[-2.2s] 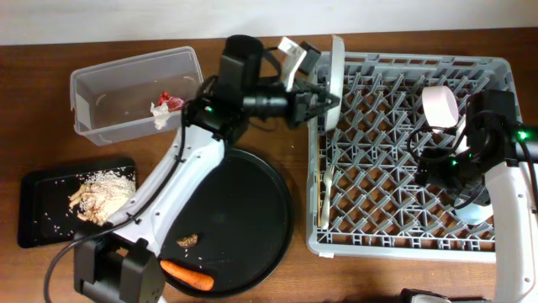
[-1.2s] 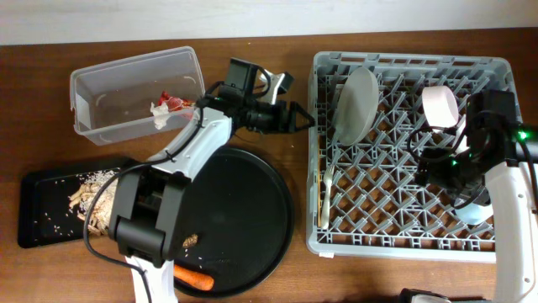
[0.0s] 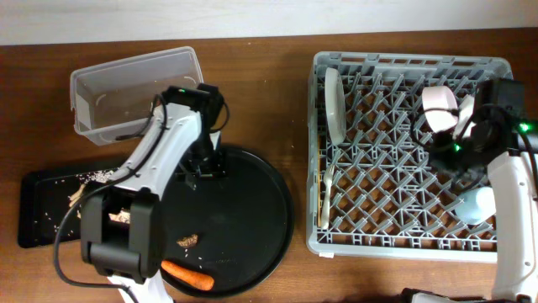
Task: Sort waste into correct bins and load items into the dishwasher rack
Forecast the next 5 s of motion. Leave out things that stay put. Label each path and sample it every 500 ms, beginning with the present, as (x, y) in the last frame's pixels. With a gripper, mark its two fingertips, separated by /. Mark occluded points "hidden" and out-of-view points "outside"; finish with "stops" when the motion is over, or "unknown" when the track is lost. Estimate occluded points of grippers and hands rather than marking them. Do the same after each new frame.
brown food scrap: (187, 241) (187, 241) hidden hidden hidden (172, 201) (118, 211) hidden hidden hidden hidden
orange carrot: (187, 275) (187, 275) (187, 275) (182, 270) (168, 253) (166, 251) (166, 251) (167, 250) (182, 239) (184, 237) (185, 232)
robot's left gripper: (196, 189)/(224, 188) (168, 230)/(202, 214) (182, 251)/(207, 235) (181, 247)/(204, 233) (172, 229)/(192, 216) (176, 209)/(178, 208) (90, 213)/(107, 191) (166, 258)/(193, 241) (168, 249)/(192, 232) (172, 239)/(188, 227) (180, 234)/(192, 225)
robot's right gripper: (431, 163)/(442, 167) (419, 174)/(446, 183) stops

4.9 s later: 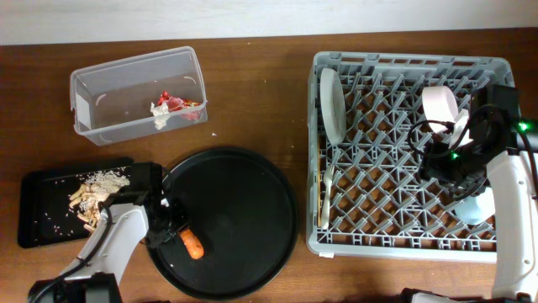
orange carrot: (186, 235) (182, 223) (89, 202) (77, 222) stops
robot's left gripper: (180, 234)/(188, 228) (178, 221)/(183, 218) (78, 199)/(82, 193) (65, 228)/(75, 207) (131, 185)/(150, 168) (164, 176)/(198, 171) (137, 203)/(185, 202) (133, 207)/(182, 206) stops
robot's right gripper: (419, 174)/(446, 184) (419, 174)/(446, 184) (419, 174)/(446, 184) (419, 174)/(446, 184) (416, 172)/(448, 183) (348, 163)/(387, 159) (380, 202)/(427, 195) (386, 205)/(435, 199) (378, 189)/(426, 179) (363, 188)/(406, 180) (363, 188)/(406, 180)

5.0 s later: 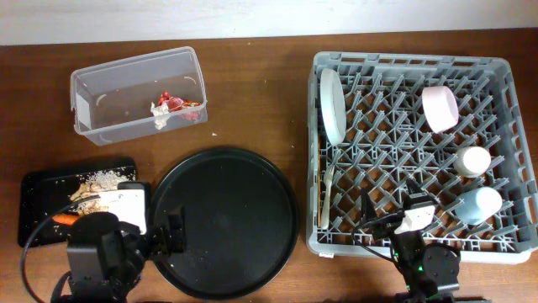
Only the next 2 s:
robot's left gripper: (134, 208)/(183, 207) (141, 192)/(187, 192) stops

